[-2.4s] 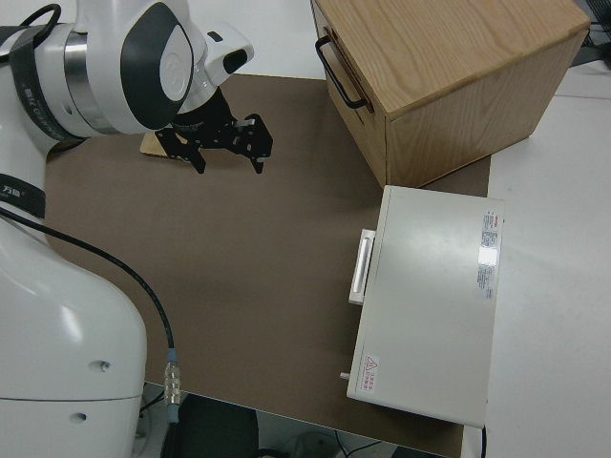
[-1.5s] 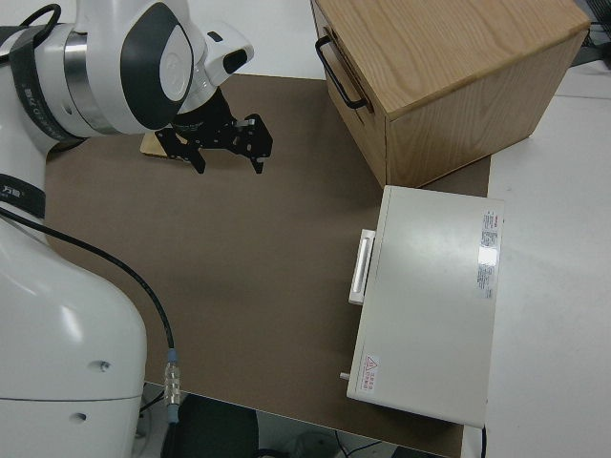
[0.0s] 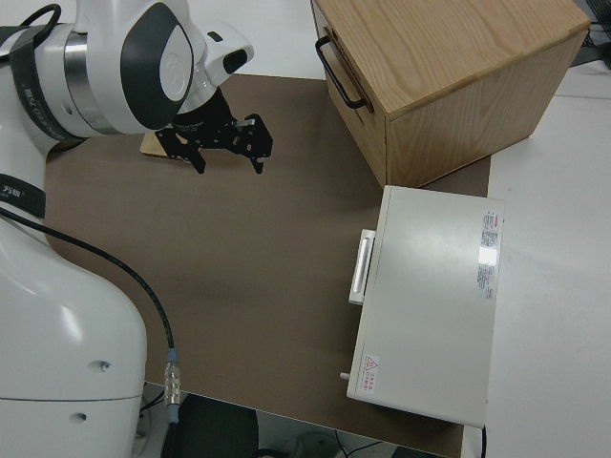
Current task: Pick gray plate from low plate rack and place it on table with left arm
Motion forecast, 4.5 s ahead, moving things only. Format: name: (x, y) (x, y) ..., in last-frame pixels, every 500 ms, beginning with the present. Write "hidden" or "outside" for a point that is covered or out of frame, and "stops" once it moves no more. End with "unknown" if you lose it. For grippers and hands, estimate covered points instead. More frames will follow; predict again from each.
gray plate: hidden hidden hidden (37, 229) (46, 230) (49, 231) stops

